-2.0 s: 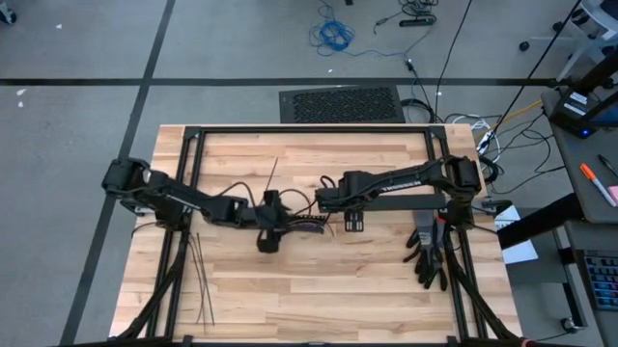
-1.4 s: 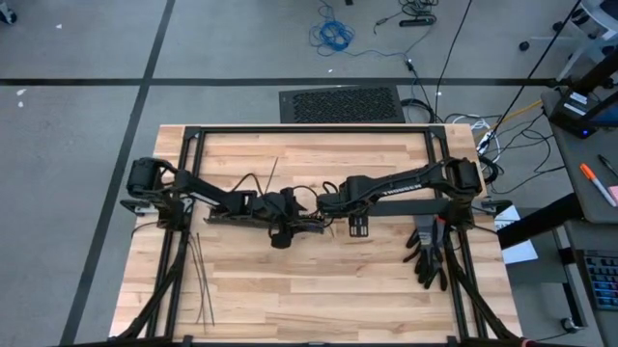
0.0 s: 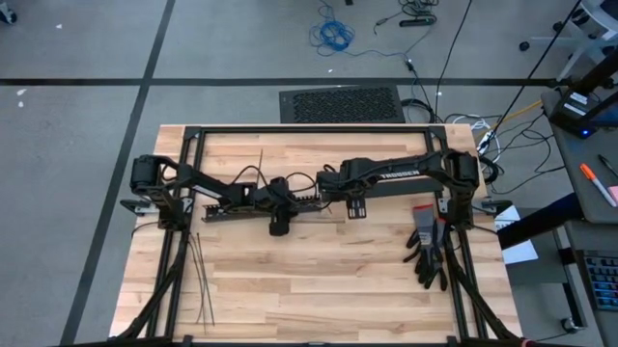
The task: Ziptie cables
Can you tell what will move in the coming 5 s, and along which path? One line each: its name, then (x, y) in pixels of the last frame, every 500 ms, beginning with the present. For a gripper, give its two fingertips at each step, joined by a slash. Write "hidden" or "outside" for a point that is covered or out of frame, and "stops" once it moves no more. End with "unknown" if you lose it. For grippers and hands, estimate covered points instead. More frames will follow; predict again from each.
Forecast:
black zip tie: (323, 203) (323, 196) (326, 190) (328, 193) (327, 198) (328, 200) stops
robot's right gripper: (354, 199)/(353, 187) (358, 190)/(357, 178) (364, 184)/(364, 172) (364, 190)/(362, 178) (359, 198)/(357, 186) (354, 198)/(353, 186) (354, 199)/(353, 186) (357, 203)/(356, 191) stops

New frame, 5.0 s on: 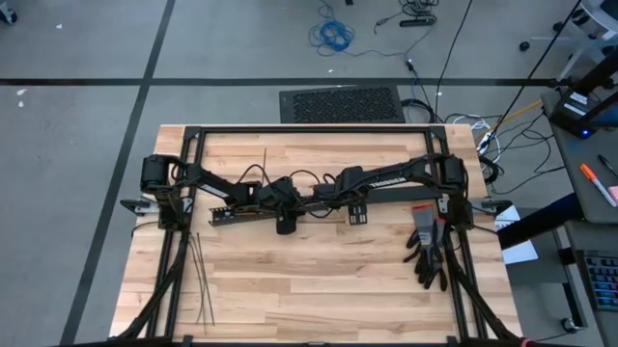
robot's right gripper: (358, 205)/(357, 193) (356, 202)/(354, 190) (354, 200)/(352, 188) (353, 200)/(352, 188) (356, 201)/(354, 189) (355, 204)/(352, 189) (347, 208)/(345, 188) (336, 199)/(336, 178) (331, 166)/(337, 145) (342, 195)/(351, 177) (343, 191)/(352, 175)

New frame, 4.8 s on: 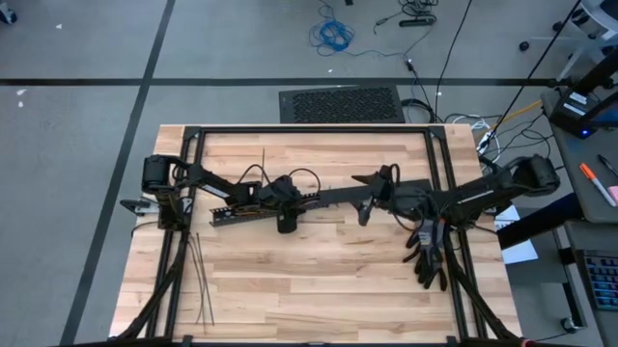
robot's right gripper: (342, 194)/(351, 177) (344, 186)/(351, 173) (346, 181)/(347, 179) (347, 177)/(347, 177) (345, 183)/(345, 183) (342, 188)/(342, 188) (326, 194)/(326, 194) (323, 198)/(323, 198) (325, 198)/(325, 198) (323, 200)/(323, 200) (318, 204)/(318, 204)

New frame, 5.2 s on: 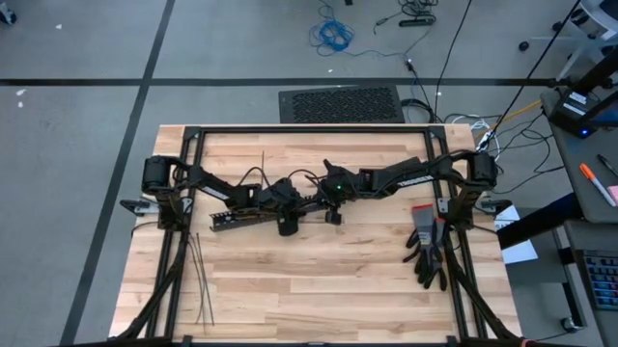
robot's right gripper: (317, 203)/(317, 203) (318, 200)/(318, 200) (319, 196)/(319, 196) (323, 195)/(323, 195) (317, 203)/(317, 203) (313, 202)/(313, 202) (311, 200)/(311, 200) (309, 197)/(309, 197) (321, 192)/(321, 192) stops

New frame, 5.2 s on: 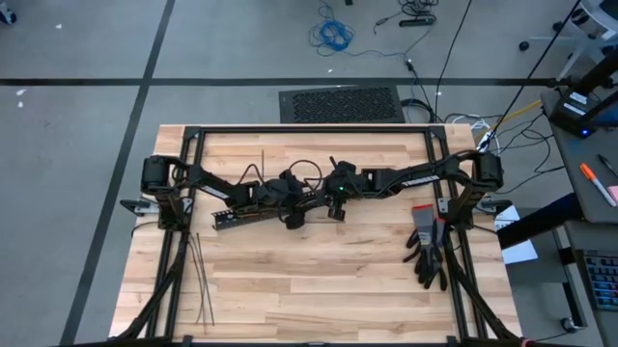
robot's left gripper: (310, 186)/(314, 206) (311, 190)/(315, 205) (312, 193)/(315, 203) (312, 194)/(315, 204) (312, 190)/(316, 208) (300, 191)/(305, 208) (302, 194)/(305, 204) (303, 194)/(306, 203) (302, 194)/(306, 209) (290, 187)/(296, 203) (285, 190)/(289, 207)
robot's right gripper: (325, 194)/(325, 194) (325, 194)/(325, 194) (322, 196)/(322, 196) (321, 196)/(321, 196) (320, 197)/(320, 197) (320, 196)/(320, 196) (318, 196)/(318, 196) (311, 196)/(311, 196) stops

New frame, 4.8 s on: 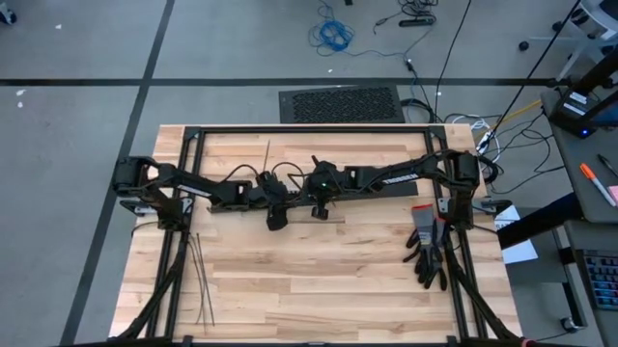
robot's left gripper: (285, 190)/(291, 206) (293, 189)/(295, 207) (291, 192)/(293, 205) (294, 195)/(296, 207) (297, 197)/(300, 208) (298, 196)/(301, 208) (297, 196)/(300, 208) (297, 196)/(300, 207) (298, 198)/(301, 210) (296, 198)/(299, 214) (282, 197)/(287, 214)

